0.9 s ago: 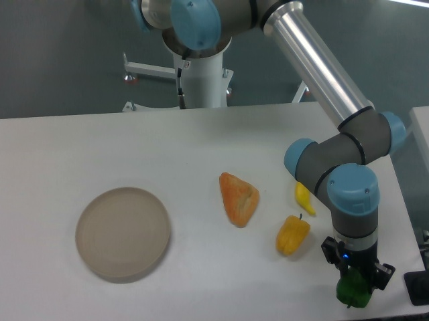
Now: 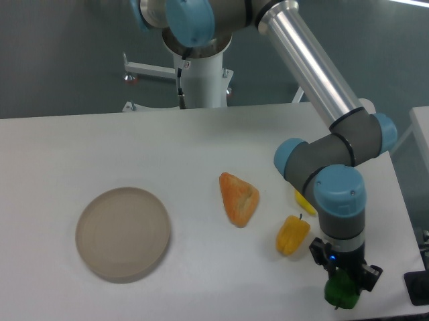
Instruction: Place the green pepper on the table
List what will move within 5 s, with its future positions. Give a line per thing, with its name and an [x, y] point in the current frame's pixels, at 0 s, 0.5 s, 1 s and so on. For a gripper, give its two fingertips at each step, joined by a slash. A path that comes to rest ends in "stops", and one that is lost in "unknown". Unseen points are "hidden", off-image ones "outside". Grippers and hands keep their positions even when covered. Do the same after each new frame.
green pepper: [342, 288] [293, 256] [250, 235] [227, 244] [221, 263] [219, 267] stops
gripper: [357, 289]/[341, 281] [320, 271]/[304, 262] [250, 223]/[236, 216] [239, 244]/[224, 238] [232, 263]/[217, 258] [228, 266]/[213, 261] [229, 266]/[214, 261] [229, 266]/[214, 261] [234, 268]/[210, 259] [244, 268]/[210, 256] [260, 260]/[222, 248]

